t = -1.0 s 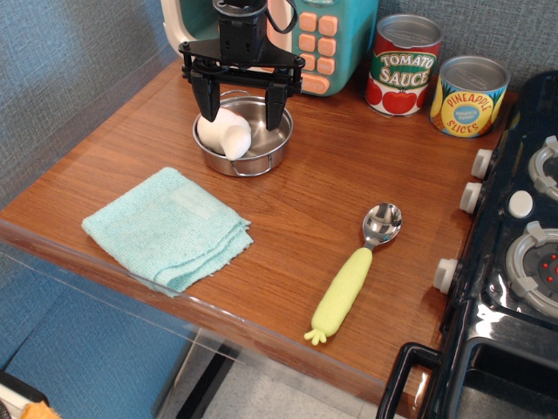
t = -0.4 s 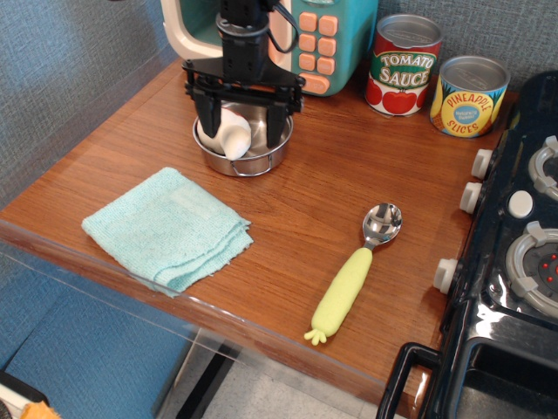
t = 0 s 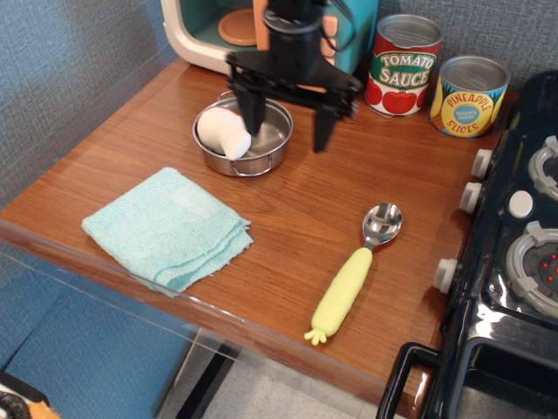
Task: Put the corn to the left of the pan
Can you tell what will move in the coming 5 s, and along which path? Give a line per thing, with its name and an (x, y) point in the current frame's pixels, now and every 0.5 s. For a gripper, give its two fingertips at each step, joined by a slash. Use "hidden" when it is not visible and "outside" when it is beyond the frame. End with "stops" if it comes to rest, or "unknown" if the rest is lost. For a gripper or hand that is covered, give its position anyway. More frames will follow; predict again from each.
spoon with yellow-green handle: (352, 273) (352, 273) (352, 273) (352, 270) (351, 267) (273, 190) (178, 117) (158, 126) (145, 131) (148, 136) (149, 137)
black robot gripper: (253, 134)/(319, 151) (287, 218)/(354, 245) (299, 299)/(367, 337) (303, 304)/(354, 332) (306, 309)/(341, 327) (230, 228)/(262, 244) (138, 149)/(167, 161) (116, 149)/(143, 162) (103, 152)/(126, 166) (99, 134)/(137, 155) (94, 121)/(138, 144)

